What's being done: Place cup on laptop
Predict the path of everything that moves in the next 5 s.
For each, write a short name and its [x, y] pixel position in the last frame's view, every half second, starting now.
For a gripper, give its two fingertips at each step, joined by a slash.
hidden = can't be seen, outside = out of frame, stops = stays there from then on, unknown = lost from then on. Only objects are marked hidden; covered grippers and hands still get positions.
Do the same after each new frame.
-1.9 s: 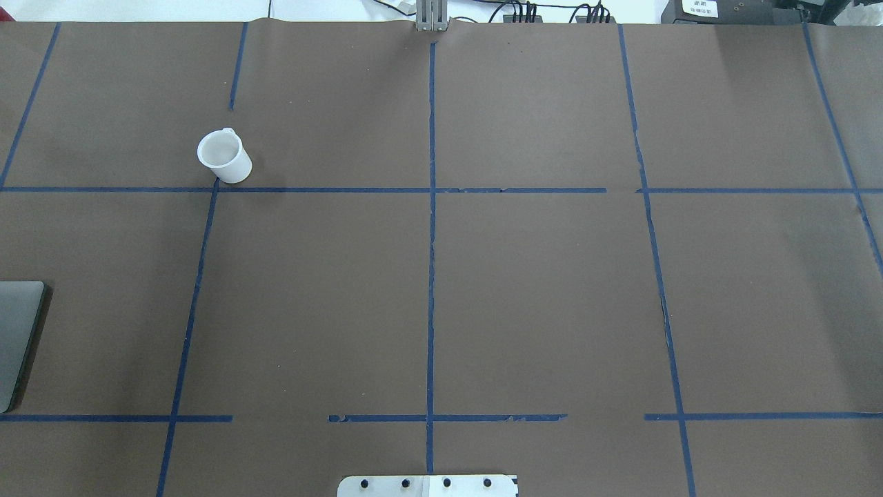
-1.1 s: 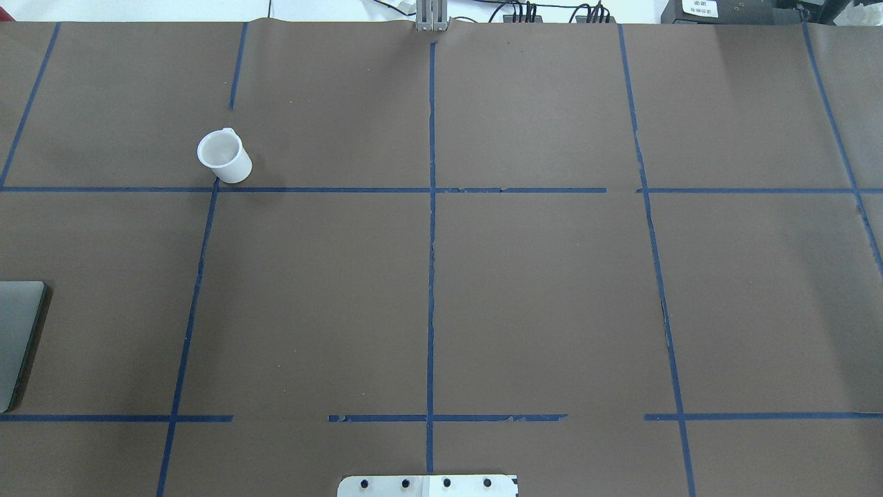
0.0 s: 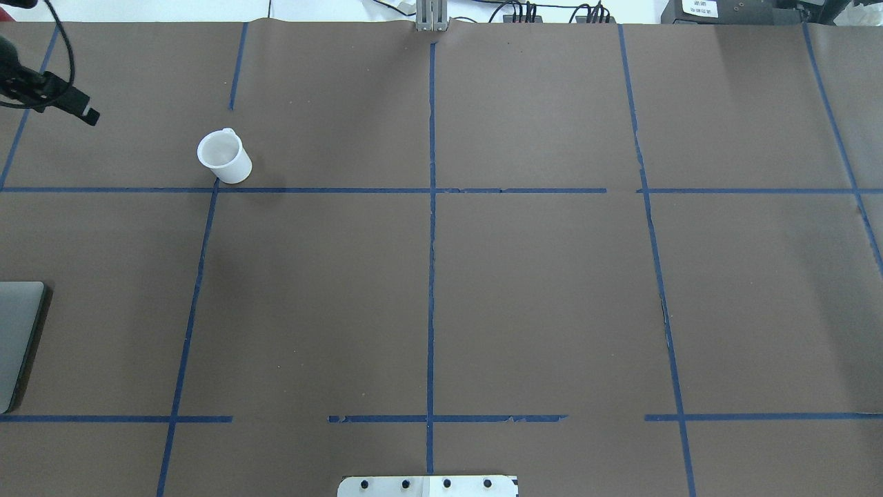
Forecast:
white cup: [225, 155] [225, 155] [225, 155] [225, 155] [225, 155] [209, 154] [143, 170] [28, 264] hidden hidden hidden
robot's left gripper: [48, 111]/[94, 121] [148, 93]/[194, 97] [193, 121]/[237, 123] [212, 137]/[251, 139] [228, 144]/[252, 145] [231, 130]/[239, 130] [166, 143]/[174, 143] [46, 235]/[54, 237] outside outside outside

